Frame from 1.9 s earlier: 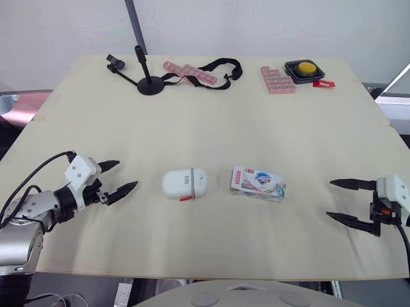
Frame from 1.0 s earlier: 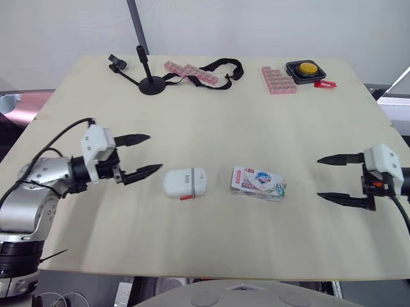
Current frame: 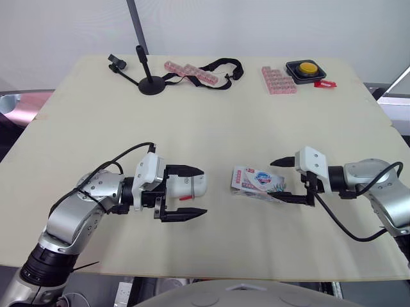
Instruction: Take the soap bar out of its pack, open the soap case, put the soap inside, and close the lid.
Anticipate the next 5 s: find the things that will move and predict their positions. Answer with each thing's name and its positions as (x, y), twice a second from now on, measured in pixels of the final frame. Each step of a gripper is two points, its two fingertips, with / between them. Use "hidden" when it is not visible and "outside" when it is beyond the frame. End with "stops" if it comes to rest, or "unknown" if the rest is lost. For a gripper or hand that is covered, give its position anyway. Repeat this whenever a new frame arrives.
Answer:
left gripper: (204, 173)/(208, 210) (204, 171)/(208, 209) (204, 171)/(209, 209) (192, 169)/(196, 206) (180, 167)/(183, 203) (172, 167)/(176, 203) (173, 168)/(176, 204) (175, 169)/(177, 205) (175, 169)/(178, 205) (173, 168)/(177, 203) (166, 166)/(170, 200)
right gripper: (270, 164)/(266, 193) (275, 172)/(273, 202) (278, 171)/(275, 200) (278, 173)/(275, 199) (278, 174)/(274, 198) (278, 175)/(274, 196) (276, 171)/(272, 193) (278, 169)/(276, 191) (277, 173)/(276, 193) (275, 173)/(272, 189) (277, 171)/(275, 189)

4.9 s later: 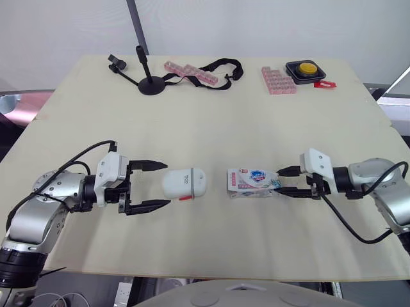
printed soap pack: (254, 183) (260, 182) (263, 183) (270, 182) (290, 169) (322, 140) (337, 144) (340, 148) stops
left gripper: (168, 166)/(171, 201) (159, 166)/(167, 197) (157, 168)/(166, 199) (158, 172)/(165, 206) (157, 184)/(161, 220) (159, 194)/(160, 232) (159, 194)/(160, 233) (158, 187)/(161, 223) (157, 178)/(162, 210) (156, 158)/(165, 187) (160, 164)/(164, 193)
right gripper: (276, 172)/(274, 190) (282, 167)/(279, 186) (285, 166)/(282, 185) (291, 164)/(289, 184) (313, 152)/(309, 172) (351, 136)/(338, 146) (364, 151)/(350, 157) (344, 152)/(334, 168) (316, 148)/(313, 177) (281, 170)/(284, 206) (267, 170)/(270, 207)

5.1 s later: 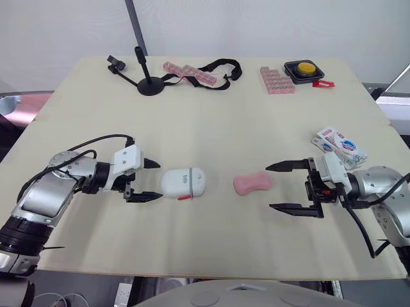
white soap case body: (177, 184) (177, 183) (177, 183) (177, 182) (178, 181) (184, 176) (198, 170) (207, 166) stops
white soap case lid: (200, 182) (200, 182) (200, 182) (200, 181) (200, 179) (207, 175) (222, 169) (233, 166) stops
left gripper: (161, 166)/(163, 195) (166, 167)/(169, 196) (172, 168)/(175, 197) (176, 168)/(179, 196) (178, 167)/(180, 195) (184, 162)/(186, 191) (199, 153)/(200, 184) (209, 148)/(210, 180) stops
right gripper: (265, 168)/(268, 205) (264, 168)/(266, 205) (263, 169)/(264, 205) (262, 169)/(263, 205) (262, 169)/(264, 205) (257, 168)/(257, 198) (245, 165)/(239, 182) (237, 163)/(224, 172) (236, 161)/(224, 168) (238, 161)/(226, 168) (237, 162)/(227, 167)

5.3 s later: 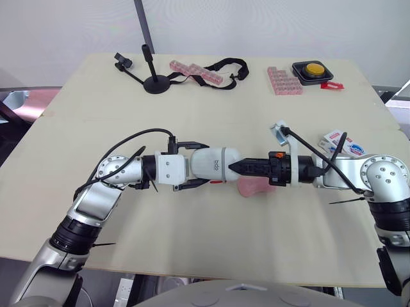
white soap case body: (208, 164) (208, 164) (206, 165) (203, 164) (203, 164) (203, 164) (205, 164) (205, 165) (198, 174) (191, 180) (186, 178)
white soap case lid: (233, 164) (238, 165) (259, 163) (308, 147) (294, 141) (299, 147) (305, 156) (301, 155) (298, 154) stops
grey ribbed soap tray: hidden hidden (212, 165) (208, 164) (209, 164) (209, 164) (211, 164) (211, 165) (205, 174) (198, 180) (194, 179)
left gripper: (209, 146)/(211, 180) (210, 147)/(211, 180) (206, 147)/(208, 180) (201, 149)/(206, 180) (201, 149)/(206, 180) (202, 150)/(207, 181) (203, 150)/(208, 182) (203, 151)/(209, 182) (196, 159)/(200, 191) (189, 165)/(189, 196) (185, 163)/(183, 191)
right gripper: (236, 163)/(228, 166) (240, 165)/(233, 167) (262, 161)/(254, 166) (316, 142)/(303, 153) (302, 135)/(290, 148) (306, 141)/(295, 154) (312, 149)/(300, 161) (310, 142)/(296, 157) (307, 161)/(300, 186) (300, 178)/(300, 211) (293, 179)/(293, 213)

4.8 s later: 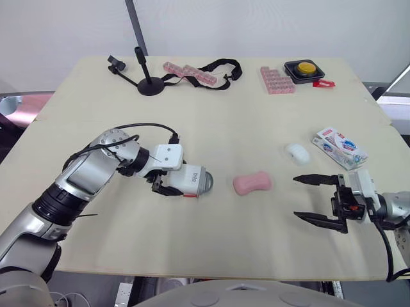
white soap case body: (186, 180) (184, 175) (184, 174) (184, 173) (180, 174) (175, 175) (170, 177) (164, 183) (162, 191) (162, 195) (167, 193)
grey ribbed soap tray: (194, 180) (193, 177) (203, 179) (213, 182) (215, 183) (214, 185) (214, 186) (214, 186) (213, 186) (213, 186) (217, 185)
left gripper: (186, 164)/(184, 194) (183, 161)/(181, 188) (182, 160)/(180, 187) (181, 159)/(179, 186) (178, 160)/(175, 187) (175, 160)/(170, 188) (171, 161)/(166, 189) (166, 167)/(161, 197) (163, 175)/(159, 206) (163, 179)/(159, 209) (168, 177)/(163, 207)
right gripper: (293, 178)/(293, 213) (293, 180)/(293, 214) (292, 180)/(292, 213) (291, 180)/(290, 212) (291, 179)/(290, 211) (292, 179)/(290, 210) (292, 178)/(291, 209) (293, 177)/(291, 208) (292, 175)/(291, 206) (292, 173)/(291, 203) (292, 171)/(290, 202)

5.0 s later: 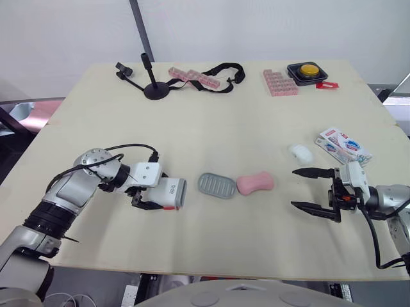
white soap case body: (167, 193) (170, 180) (175, 166) (172, 171) (173, 174) (175, 176) (175, 175) stops
left gripper: (168, 177)/(163, 207) (168, 165)/(170, 196) (170, 154)/(176, 184) (170, 158)/(172, 188) (171, 160)/(172, 190) (172, 162)/(170, 190) (170, 164)/(167, 195) (171, 186)/(175, 220) (172, 196)/(177, 232) (174, 206)/(180, 244) (173, 205)/(180, 242)
right gripper: (292, 171)/(290, 202) (291, 171)/(290, 201) (291, 172)/(290, 202) (293, 173)/(291, 203) (293, 172)/(291, 202) (291, 170)/(290, 201) (285, 166)/(285, 198) (264, 166)/(267, 199) (253, 166)/(259, 197) (242, 166)/(250, 196) (243, 173)/(249, 195)

